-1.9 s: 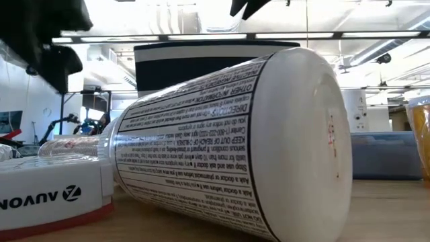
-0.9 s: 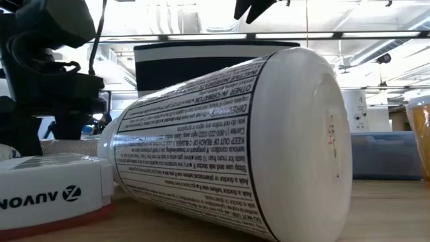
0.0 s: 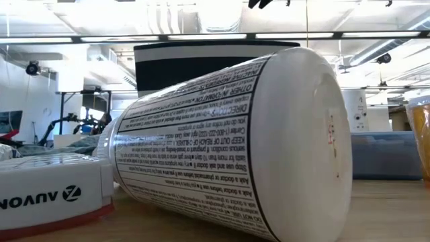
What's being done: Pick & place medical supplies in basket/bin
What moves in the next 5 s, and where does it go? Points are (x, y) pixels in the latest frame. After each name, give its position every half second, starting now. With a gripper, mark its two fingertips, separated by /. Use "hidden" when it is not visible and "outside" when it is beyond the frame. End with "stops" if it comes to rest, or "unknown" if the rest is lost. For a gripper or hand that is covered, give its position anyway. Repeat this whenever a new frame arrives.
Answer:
small pale bandage roll: hidden (98, 155) (89, 155) (78, 155) (59, 155) (37, 155) (28, 155) (26, 155) (21, 155) (12, 155) hidden
left gripper: outside (176, 52)/(167, 50) (146, 42)/(137, 36) (119, 50)/(106, 45) (103, 116)/(74, 132) (82, 132)/(50, 139) (66, 131)/(34, 131) (58, 151)/(19, 146) (46, 162)/(5, 158) (35, 159)/(12, 153) (16, 152)/(10, 146)
right gripper: (250, 8)/(260, 9) outside outside (276, 31)/(286, 30) (270, 32)/(282, 32) stops

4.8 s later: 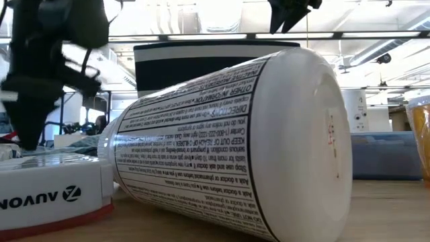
left gripper: (32, 151)/(21, 145) (3, 154)/(0, 149) (4, 161)/(0, 157) (71, 109)/(64, 109) (143, 52)/(132, 56) (191, 15)/(178, 22) outside outside outside outside outside
right gripper: (271, 34)/(283, 34) (270, 34)/(283, 34) (270, 34)/(283, 35) (270, 34)/(282, 35) (270, 34)/(282, 34) (269, 35)/(281, 36) (266, 39)/(279, 39) (264, 41)/(277, 42) (262, 44)/(275, 46) (265, 50)/(275, 51) (264, 50)/(275, 51)

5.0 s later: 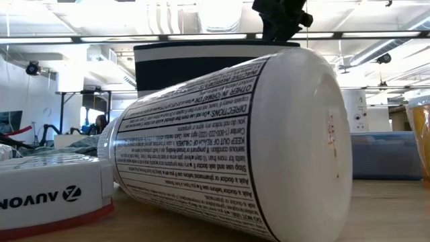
navy and white striped basket: (218, 108) (218, 108) (218, 108) (218, 108) (218, 108) (218, 108) (217, 108) (211, 108) (206, 109) (204, 111) (200, 112)
left gripper: outside outside outside outside (182, 26)/(171, 34) (152, 25)/(141, 25) (82, 40)/(64, 24) (30, 104)/(7, 89) (31, 126)/(6, 122) (38, 124)/(13, 128) (45, 122)/(30, 126)
right gripper: (264, 50)/(275, 51) (264, 50)/(275, 51) (262, 48)/(273, 50) (258, 46)/(270, 47) (261, 48)/(272, 49) (249, 34)/(258, 40) (213, 16)/(219, 31) (196, 55)/(209, 68) (195, 34)/(211, 42) (201, 3)/(217, 11) (209, 40)/(227, 46)

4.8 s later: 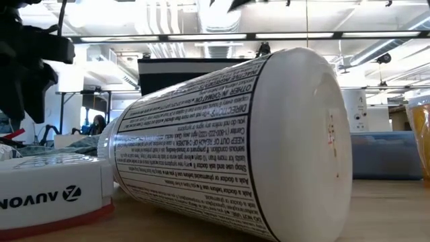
navy and white striped basket: (200, 112) (200, 112) (210, 108) (214, 102) stops
left gripper: (38, 124)/(17, 130) (55, 119)/(50, 120) (59, 118)/(54, 120) (60, 119)/(56, 121) (62, 118)/(58, 120) (62, 118)/(58, 120) (62, 119)/(55, 120) (60, 124)/(43, 122) (59, 126)/(42, 124) (59, 126)/(42, 124) (61, 125)/(46, 122)
right gripper: (210, 5)/(228, 11) (208, 91)/(225, 97) (205, 77)/(225, 81) (208, 34)/(224, 35) (255, 0)/(263, 9) (272, 84)/(289, 91) (253, 130)/(284, 134) (244, 145)/(272, 148) (235, 161)/(252, 165) (196, 70)/(222, 79) (205, 13)/(221, 21)

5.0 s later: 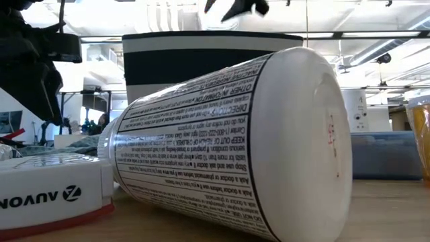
amber pill bottle with white cap: (426, 140) (426, 140) (426, 140) (426, 140) (410, 119) (277, 27) hidden hidden hidden hidden hidden
blue plastic case: (376, 155) (376, 155) (376, 155) (376, 155) (376, 155) (376, 155) (376, 155) (376, 155) (376, 155) (376, 155) (388, 156)
left gripper: (61, 125)/(46, 122) (63, 124)/(58, 125) (64, 125)/(56, 124) (62, 128)/(47, 124) (62, 128)/(46, 125) (61, 128)/(47, 125) (43, 133)/(35, 132) outside outside outside outside
right gripper: (205, 13)/(221, 21) (212, 3)/(224, 19) (402, 34)/(429, 24) (422, 114)/(429, 114) (401, 103)/(429, 109) (272, 20)/(291, 24) (224, 33)/(241, 39) (215, 30)/(233, 43) (208, 15)/(228, 36) (200, 16)/(224, 38) (198, 4)/(213, 27)

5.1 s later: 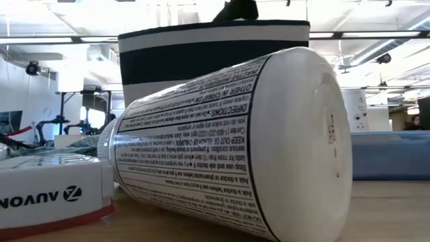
large white medicine bottle: (239, 145) (265, 147) (275, 147) (286, 147) (286, 147) (286, 147) (286, 147) (286, 147) (289, 144) (286, 143) (270, 147)
white AUVON pill organizer: (47, 195) (79, 188) (95, 186) (111, 184) (122, 183) stops
patterned wipes packet: (1, 168) (4, 171) (10, 171) (17, 171) (26, 173) (26, 174) (23, 175) stops
green bandage roll: hidden (140, 159) (148, 158) (157, 156) (161, 154) (165, 153) (170, 153) stops
right gripper: (198, 0)/(210, 24) outside outside (263, 85)/(269, 75) (209, 30)/(232, 29) (164, 42)/(198, 58) (121, 72)/(163, 106) (119, 84)/(148, 117) (160, 89)/(156, 130) (163, 139)/(167, 157) (157, 143)/(162, 160)

